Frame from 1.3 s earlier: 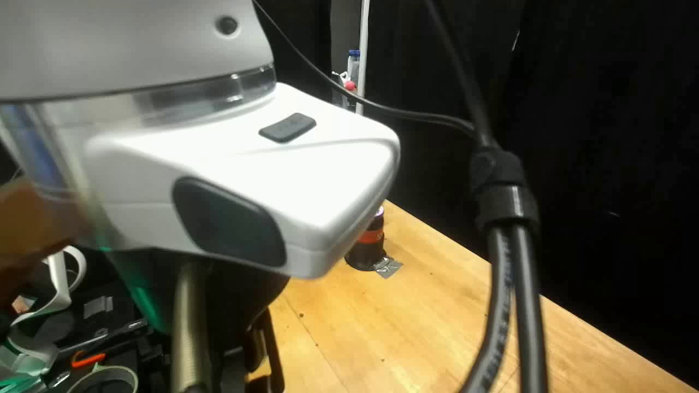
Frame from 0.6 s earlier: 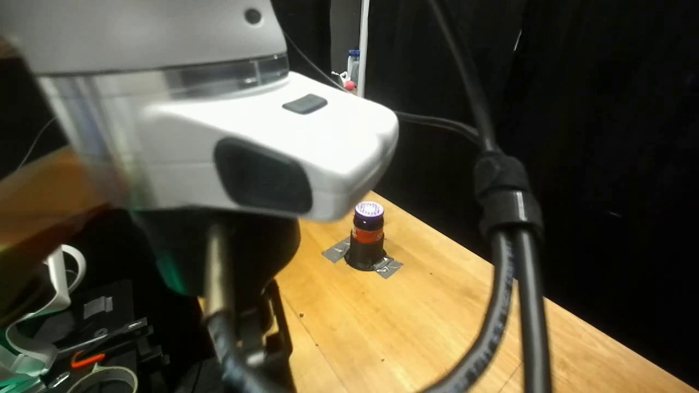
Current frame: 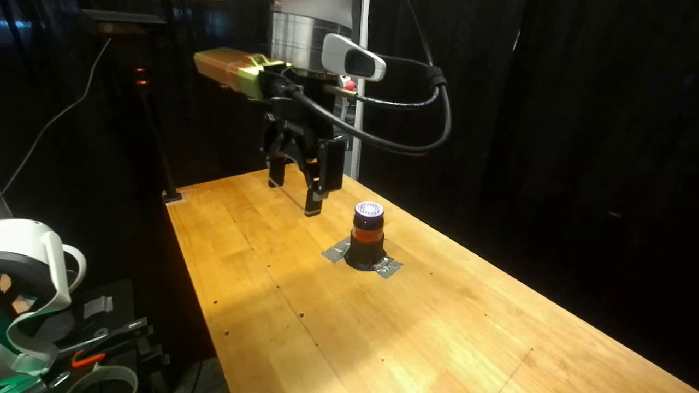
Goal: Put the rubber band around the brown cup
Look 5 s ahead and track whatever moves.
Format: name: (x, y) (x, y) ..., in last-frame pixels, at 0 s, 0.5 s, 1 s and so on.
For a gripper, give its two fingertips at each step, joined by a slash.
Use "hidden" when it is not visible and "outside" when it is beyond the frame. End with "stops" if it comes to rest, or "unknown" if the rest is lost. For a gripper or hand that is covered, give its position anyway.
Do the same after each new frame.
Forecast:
thin rubber band: (292, 196) (338, 191) (377, 192) (388, 206) (387, 214) (382, 215) (378, 216) (374, 218) (369, 221) (365, 225) (365, 228)
gripper: (311, 217)/(276, 190) (365, 194)/(336, 177) (392, 201)/(367, 184) (403, 217)/(378, 200) (397, 227)/(373, 208) (393, 227)/(369, 208) (386, 229)/(362, 208) (387, 227)/(363, 206) (377, 227)/(354, 206) (373, 239)/(350, 216) (374, 239)/(352, 217)

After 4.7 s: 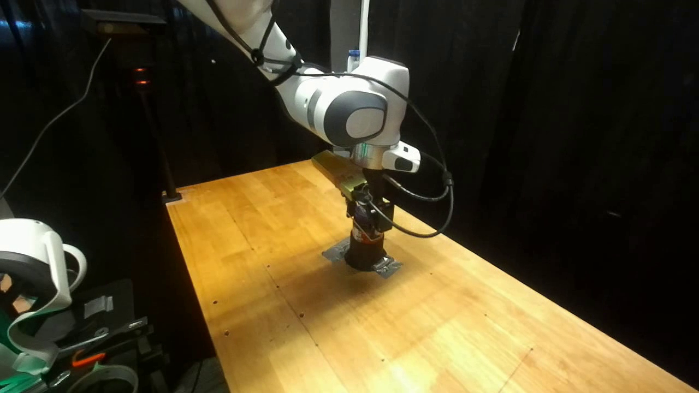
gripper: (373, 240)/(351, 218) (376, 236)/(355, 214) (377, 235)/(357, 213) (369, 234)/(352, 215) (354, 237)/(348, 231) (358, 233)/(356, 230) (355, 226)/(353, 224) (350, 216)/(347, 214) (346, 225)/(344, 223) (344, 217)/(341, 215) (353, 212)/(349, 210)

